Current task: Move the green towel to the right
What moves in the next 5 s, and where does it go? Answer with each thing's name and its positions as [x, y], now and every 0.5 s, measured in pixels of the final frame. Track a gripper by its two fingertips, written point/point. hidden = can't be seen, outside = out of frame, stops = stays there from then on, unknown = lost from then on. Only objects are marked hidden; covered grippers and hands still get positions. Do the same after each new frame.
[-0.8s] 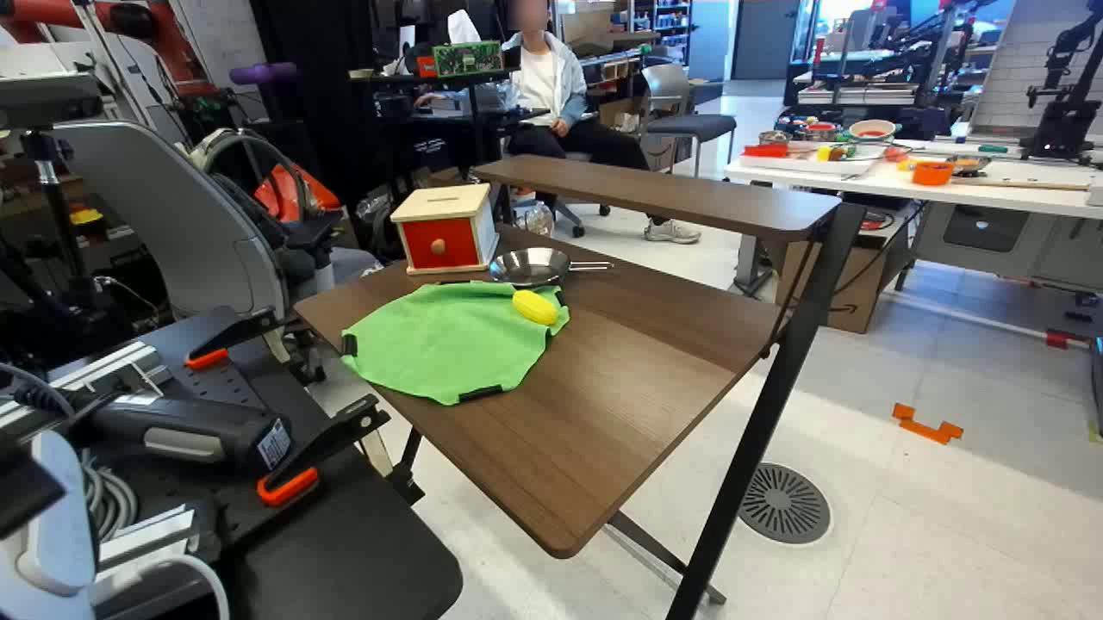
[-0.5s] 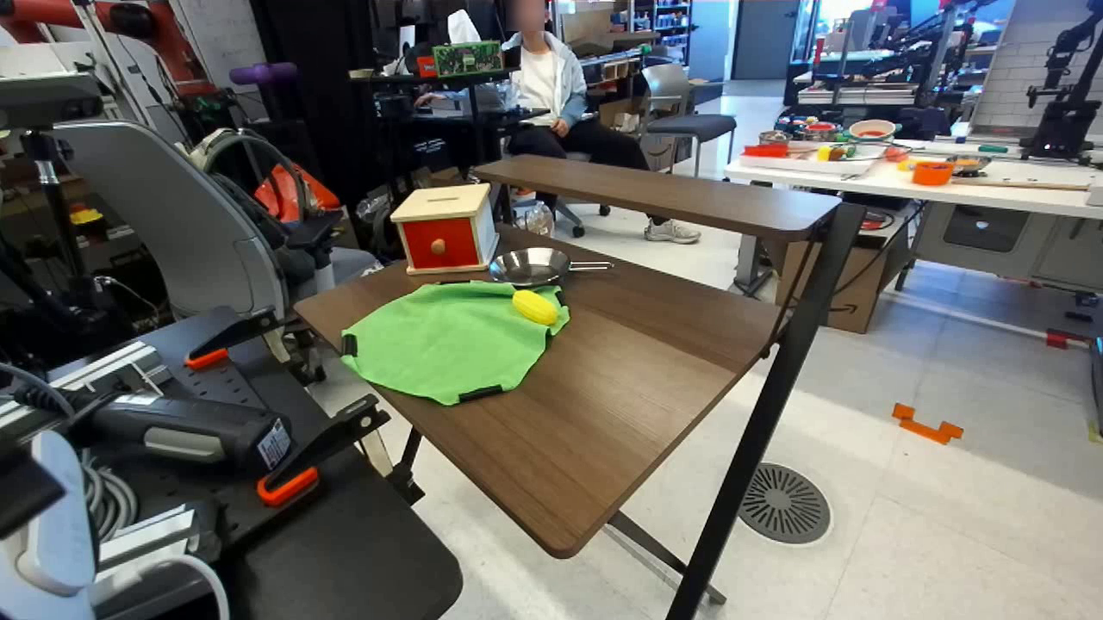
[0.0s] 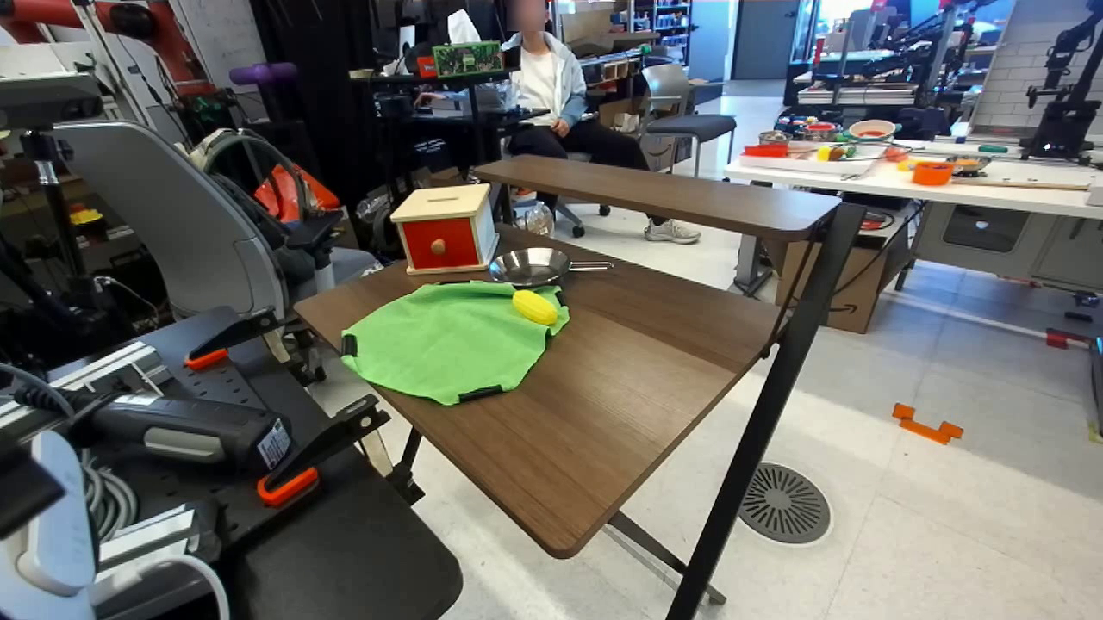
green towel: [453, 341] [453, 341] [453, 341] [453, 341] [453, 341] [454, 342] [461, 346] [480, 360] [506, 377] [525, 386] [539, 390]
yellow toy corn: [536, 307] [536, 307] [536, 307] [536, 307] [536, 307] [537, 307] [545, 309] [568, 319] [597, 338] [615, 349] [623, 353]
gripper: [309, 21]/[300, 28] [360, 114]/[348, 106] [397, 216]/[387, 199] [426, 281]/[416, 261] [446, 307]/[435, 287] [475, 335]/[462, 312] [488, 352]/[474, 327] [507, 369]/[494, 341] [532, 393]/[521, 357] [558, 409]/[551, 366] [583, 413]/[578, 366]

